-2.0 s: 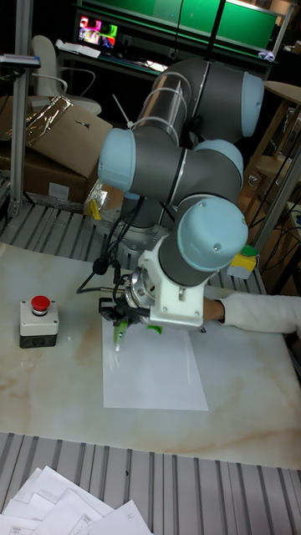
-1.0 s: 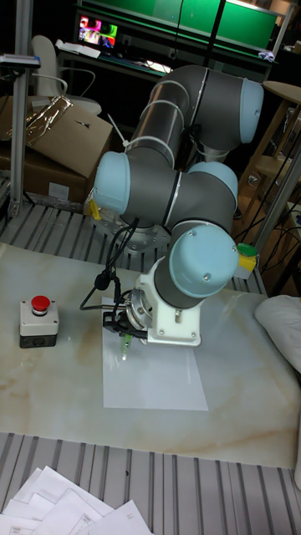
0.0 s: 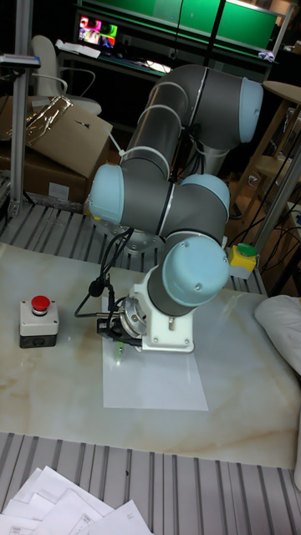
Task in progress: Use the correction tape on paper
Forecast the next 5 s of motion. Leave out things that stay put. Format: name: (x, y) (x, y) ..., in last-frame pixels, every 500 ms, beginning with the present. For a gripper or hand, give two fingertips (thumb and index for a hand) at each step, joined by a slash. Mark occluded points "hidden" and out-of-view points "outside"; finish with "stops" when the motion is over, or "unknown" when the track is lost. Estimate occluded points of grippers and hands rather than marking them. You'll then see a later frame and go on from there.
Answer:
green correction tape dispenser: (121, 346) (120, 345) (120, 343) (119, 342) (119, 341) (119, 339) (119, 338) (118, 337) (118, 335) stops
robot gripper: (116, 339)/(128, 341) (115, 338)/(127, 339) (114, 336)/(127, 338) (114, 335)/(126, 336) (114, 333)/(126, 335) (114, 332)/(126, 334) (114, 331)/(126, 332) (113, 330)/(125, 331) (112, 328)/(125, 330) stops

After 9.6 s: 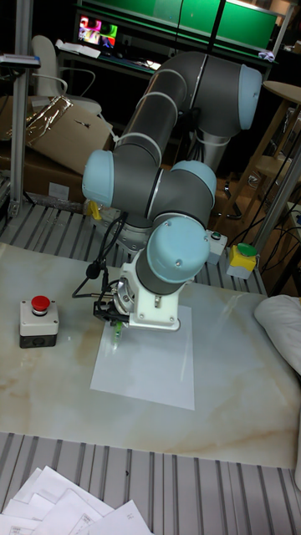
green correction tape dispenser: (118, 331) (118, 330) (117, 330) (117, 329) (116, 327) (115, 324) (115, 326) (116, 333) (118, 339) (120, 341) (120, 342)
white sheet of paper: (146, 350) (146, 350) (146, 350) (146, 350) (145, 349) (144, 348) (145, 349) (146, 352) (147, 356) stops
robot gripper: (113, 324)/(125, 326) (112, 324)/(125, 326) (112, 324)/(124, 325) (112, 322)/(124, 324) (111, 320)/(123, 322) (110, 318)/(122, 320) (110, 319)/(123, 321) (111, 326)/(123, 328) (113, 332)/(125, 334) (115, 334)/(127, 336) (114, 335)/(127, 337)

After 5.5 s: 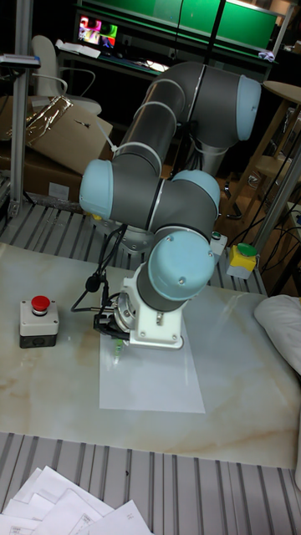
green correction tape dispenser: (119, 343) (118, 341) (116, 339) (115, 337) (117, 338) (119, 340) stops
robot gripper: (114, 337)/(126, 338) (113, 334)/(125, 336) (111, 332)/(124, 334) (110, 330)/(122, 331) (112, 332)/(124, 333) (114, 334)/(126, 335) stops

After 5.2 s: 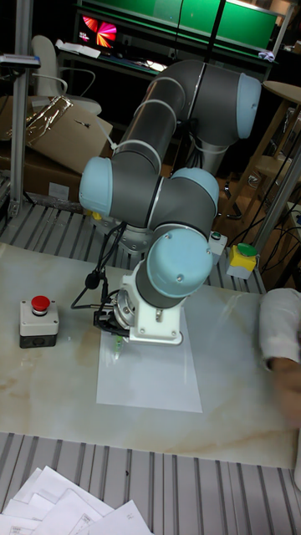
green correction tape dispenser: (119, 340) (118, 341) (118, 340) (118, 339) (118, 336) (118, 334) (118, 336) (119, 338) stops
robot gripper: (114, 334)/(126, 335) (113, 334)/(125, 336) (113, 334)/(125, 335) (113, 332)/(125, 334) (113, 330)/(125, 331) (112, 327)/(125, 329) (113, 329)/(125, 330) (113, 331)/(126, 332) stops
human hand: (299, 418)/(289, 425) (245, 417)/(218, 411) (232, 416)/(200, 408) stops

